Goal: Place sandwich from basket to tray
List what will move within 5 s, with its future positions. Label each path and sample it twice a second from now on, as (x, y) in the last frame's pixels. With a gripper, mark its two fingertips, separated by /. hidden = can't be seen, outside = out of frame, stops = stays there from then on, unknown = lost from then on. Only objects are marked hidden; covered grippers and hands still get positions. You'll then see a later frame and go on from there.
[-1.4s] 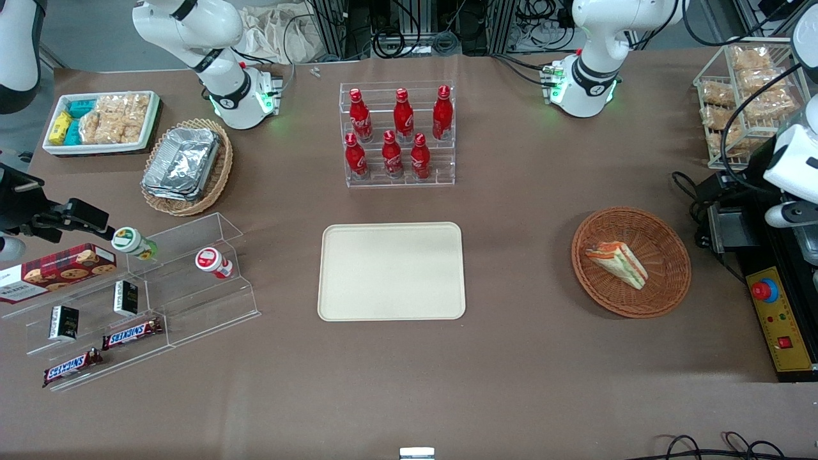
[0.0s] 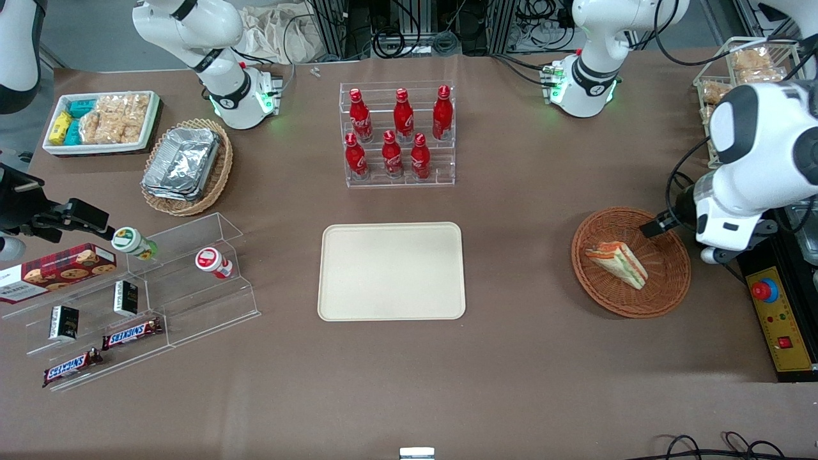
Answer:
wrapped triangular sandwich: (619, 262) (619, 262) (619, 262) (619, 262) (623, 258) (628, 254) (662, 224) (625, 220) hidden hidden hidden
gripper: (645, 232)/(679, 211) (628, 253)/(654, 231) (623, 266)/(647, 243) (617, 272)/(638, 248) (617, 273)/(631, 255) (630, 265)/(636, 257) (670, 231)/(675, 226) (636, 227)/(642, 223) (521, 220)/(528, 218) (459, 239)/(466, 239) (443, 261)/(449, 262)

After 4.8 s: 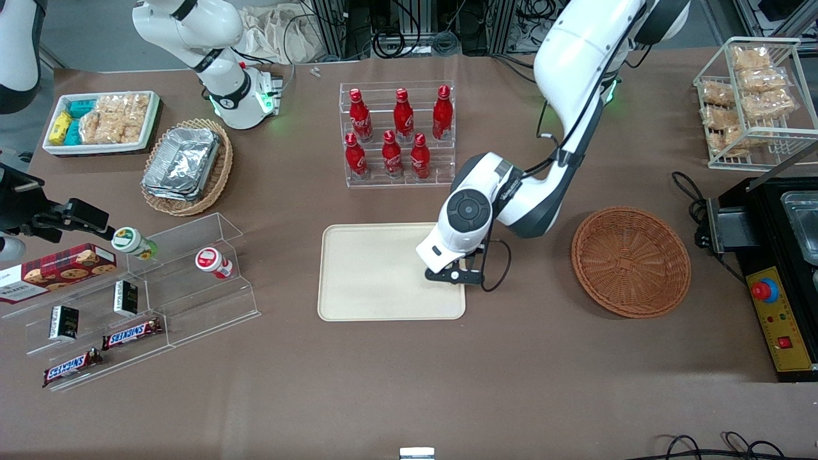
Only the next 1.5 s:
gripper: (450, 254)/(456, 255) (439, 265)/(448, 266) (445, 252)/(480, 254) (560, 244)/(606, 242)

